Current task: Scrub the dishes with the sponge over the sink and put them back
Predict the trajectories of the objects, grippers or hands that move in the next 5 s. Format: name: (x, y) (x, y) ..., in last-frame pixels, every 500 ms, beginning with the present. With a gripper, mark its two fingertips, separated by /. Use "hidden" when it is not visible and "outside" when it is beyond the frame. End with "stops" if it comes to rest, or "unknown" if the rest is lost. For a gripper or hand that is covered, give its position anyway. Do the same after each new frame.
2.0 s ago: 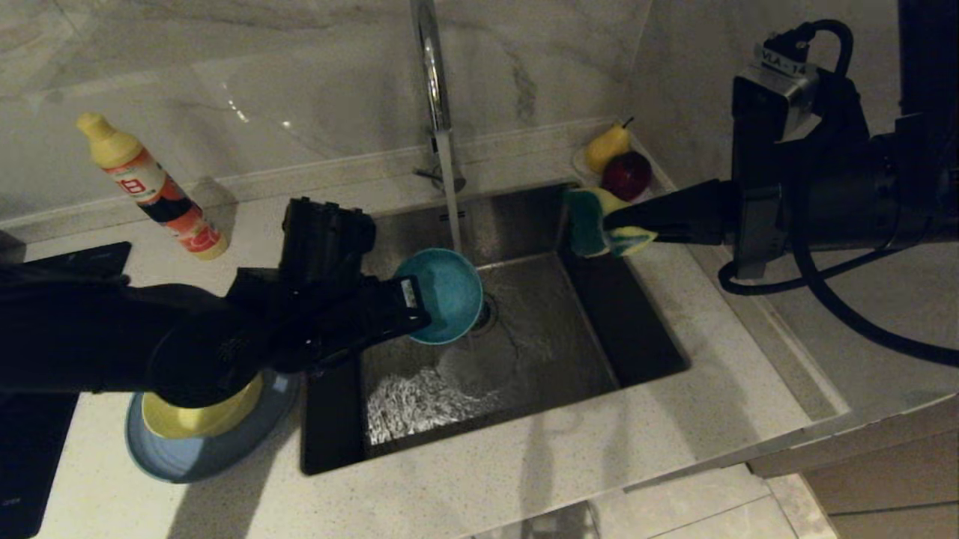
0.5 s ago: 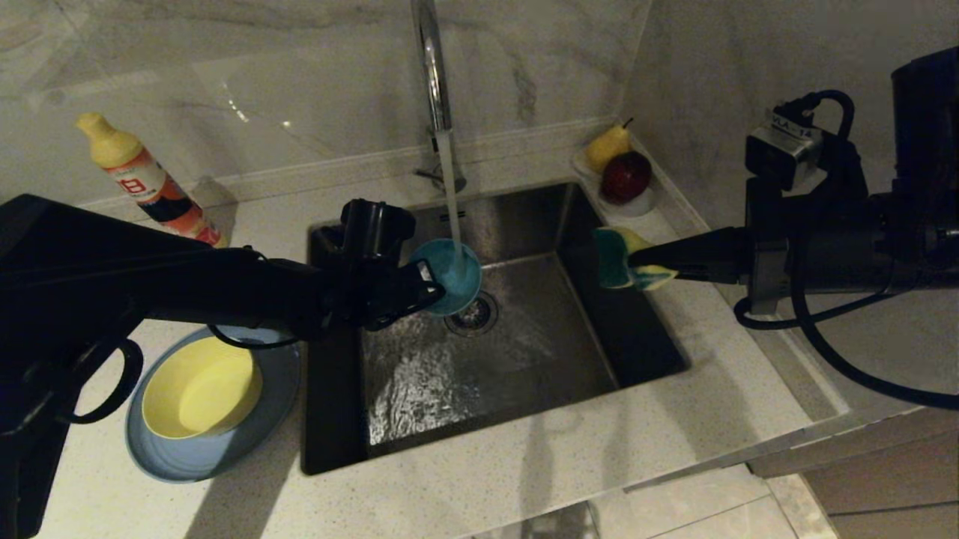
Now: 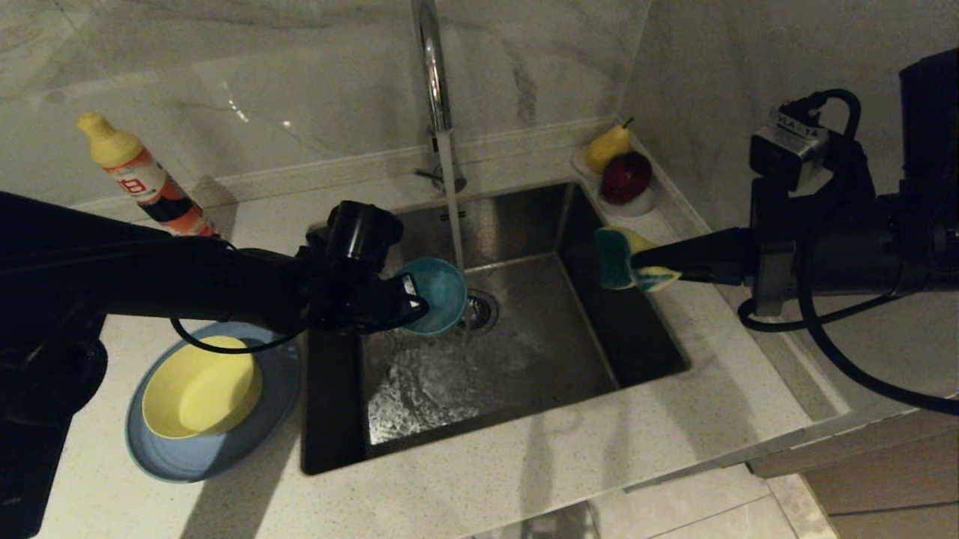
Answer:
teal bowl: (430, 296) (436, 290) (436, 281) (433, 288) (432, 297) (411, 286) (388, 236) (367, 199) (358, 169) (356, 170) (358, 185)
yellow and green sponge: (634, 259) (636, 264) (634, 271) (633, 273) (634, 275) (639, 274) (642, 270) (639, 272) (633, 278) stops
robot's left gripper: (395, 308)/(397, 307) (403, 305)/(404, 304) (406, 298)/(407, 297) (402, 299)/(404, 298) (403, 314)/(405, 313) (373, 299)/(375, 298) (352, 241)/(354, 240) (327, 191)/(329, 191) (320, 167)/(322, 167) stops
robot's right gripper: (638, 262)/(638, 263) (640, 263)/(641, 264) (638, 275)/(639, 276) (638, 276)/(638, 277) (639, 279)/(639, 280) (642, 277)/(642, 279) (647, 271)/(648, 273) (644, 274)/(645, 276) (638, 283)/(639, 284) stops

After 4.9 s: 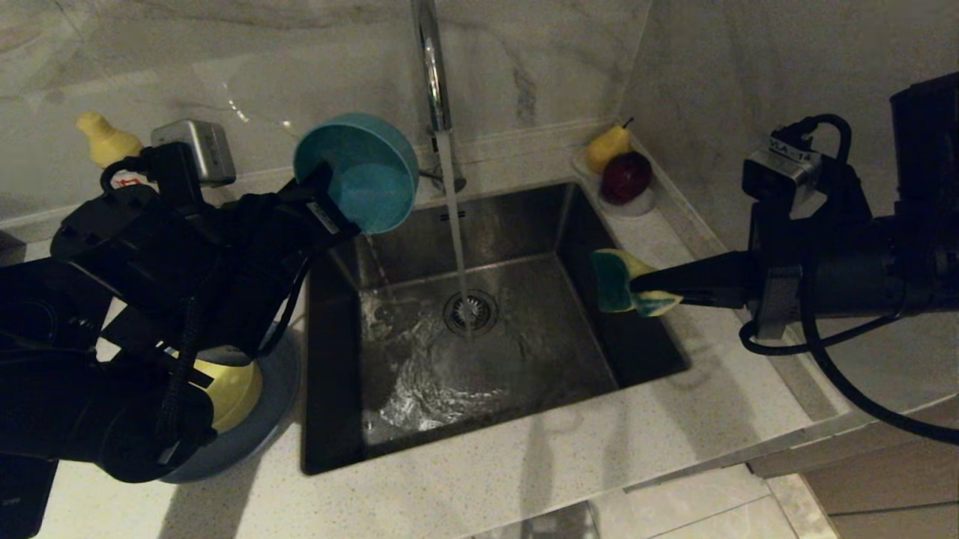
teal bowl: (357, 174) (368, 259) (323, 249) (200, 258) (87, 265) (29, 286) (9, 283) (5, 301) (12, 311) (16, 312) (19, 313)
yellow and green sponge: (631, 281) (639, 286) (644, 294) (653, 305) (658, 313) (655, 325) (657, 340) (653, 351) (651, 358) stops
robot's left gripper: (319, 171)/(322, 170) (335, 253)/(337, 253) (289, 261)/(292, 260) (158, 281)/(161, 279) (38, 314)/(41, 311) outside outside outside outside (6, 359)/(7, 357) (5, 358)/(7, 353)
robot's right gripper: (637, 287)/(637, 288) (643, 290)/(644, 292) (650, 298)/(651, 299) (657, 309)/(658, 310) (666, 315)/(667, 316) (660, 332)/(661, 333) (663, 349)/(664, 350) (659, 362)/(659, 363) (657, 368)/(658, 369) stops

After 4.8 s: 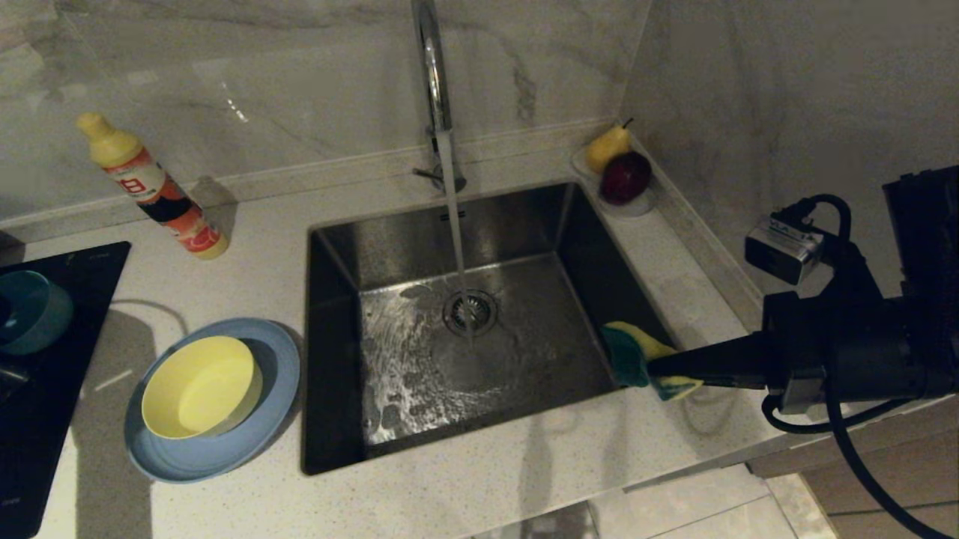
yellow and green sponge: (647, 359) (645, 363) (642, 367) (644, 374) (648, 372) (651, 372) (654, 375) (657, 379) stops
robot's left gripper: (6, 357)/(7, 355) outside/(8, 332) outside outside (8, 314)/(9, 313) (68, 399)/(88, 389) (64, 435)/(136, 407) (96, 459)/(183, 428) (104, 464)/(195, 432) (116, 454)/(205, 421) (145, 427)/(226, 389)
robot's right gripper: (654, 370)/(655, 370) (655, 371)/(656, 372) (649, 379)/(650, 380) (650, 386)/(650, 386) (652, 385)/(653, 386) (656, 385)/(657, 385) (659, 381)/(660, 382) (662, 390)/(662, 391) stops

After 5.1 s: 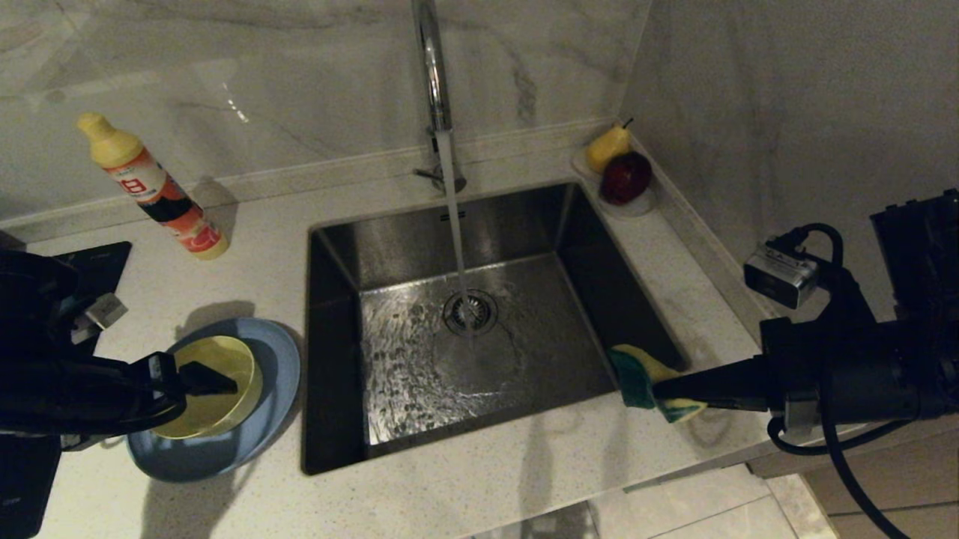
yellow bowl: (202, 388) (228, 374) (229, 371) (230, 371) (230, 371) (231, 371) (231, 371) (234, 368) (241, 362) (226, 358) (198, 329)
robot's left gripper: (152, 424)/(231, 386) (174, 411)/(248, 369) (151, 404)/(232, 363) (148, 399)/(230, 358) (157, 404)/(238, 365) (160, 408)/(241, 369) (161, 411)/(243, 374) (176, 398)/(227, 375) (200, 384)/(201, 384) (189, 374)/(190, 374) (139, 357)/(140, 357)

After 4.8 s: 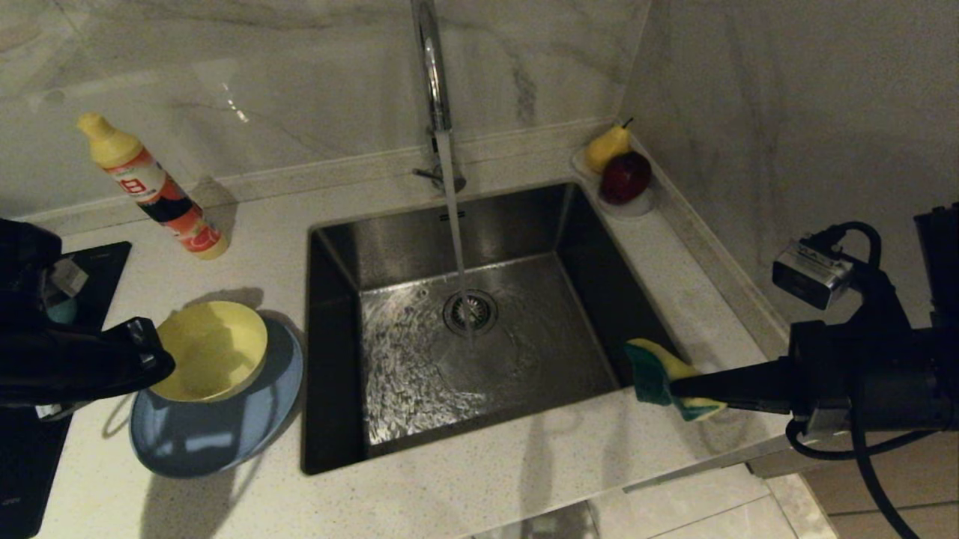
yellow bowl: (207, 352) (185, 295) (217, 252) (334, 230) (420, 252) (446, 271) (444, 278) (426, 274) (400, 264) (376, 228) (370, 209)
yellow and green sponge: (671, 379) (668, 381) (667, 382) (668, 383) (667, 389) (672, 392) (674, 395) (673, 398) (674, 395) (669, 395) (658, 390)
robot's left gripper: (158, 369)/(159, 369) (127, 338)/(129, 337) (170, 266)/(170, 265) (291, 249)/(292, 249) (380, 269)/(380, 268) (407, 286)/(408, 285) (413, 294)/(413, 293) (382, 287)/(383, 286) (356, 267)/(357, 267) (329, 223)/(330, 223) (319, 194)/(321, 194)
robot's right gripper: (677, 390)/(678, 391) (675, 393)/(675, 394) (672, 393)/(672, 394) (673, 395)/(674, 396) (674, 401)/(674, 402) (678, 402)/(679, 403) (680, 407)/(681, 408) (680, 410)/(680, 411) (680, 408)/(680, 409) (675, 407)/(676, 408) (660, 397)/(660, 398)

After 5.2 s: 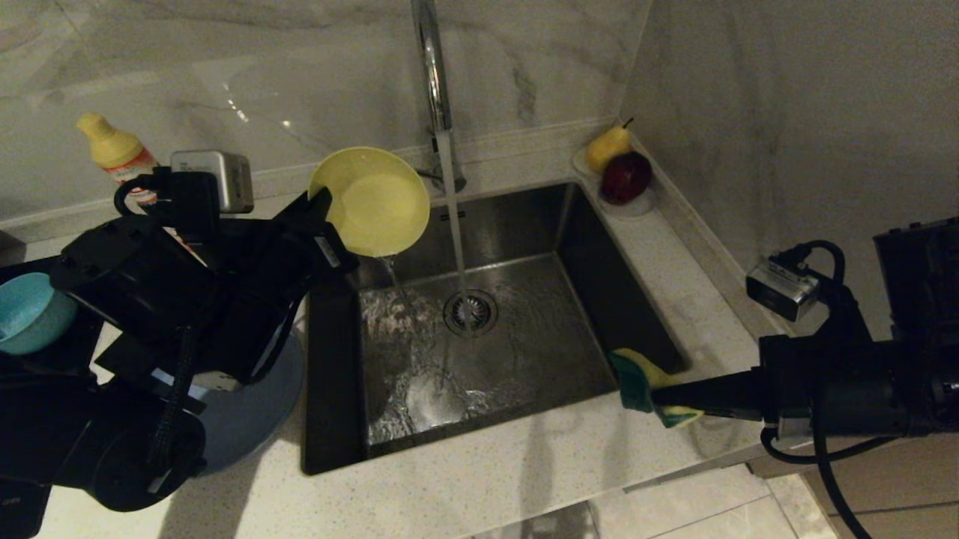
yellow bowl: (369, 202) (370, 253) (379, 297) (398, 303) (414, 306) (429, 314) (441, 321) (449, 329) stops
yellow and green sponge: (653, 388) (645, 415) (626, 429) (568, 427) (513, 422) (465, 417) (443, 398) (443, 366) (458, 348) (460, 338) (458, 331)
robot's left gripper: (320, 193)/(321, 193) (322, 230)/(323, 230) (335, 302)/(336, 301) (355, 310)/(356, 310) (374, 319)/(375, 318) (393, 313)/(393, 313) (400, 317)/(401, 316) (405, 329)/(406, 329) stops
robot's right gripper: (658, 398)/(659, 399) (659, 416)/(659, 416) (637, 454)/(637, 454) (579, 451)/(579, 451) (481, 434)/(482, 435) (437, 430)/(439, 430) (439, 407)/(441, 408) (443, 373)/(444, 374) (455, 351)/(457, 352) (465, 335)/(466, 336) (459, 333)/(460, 334)

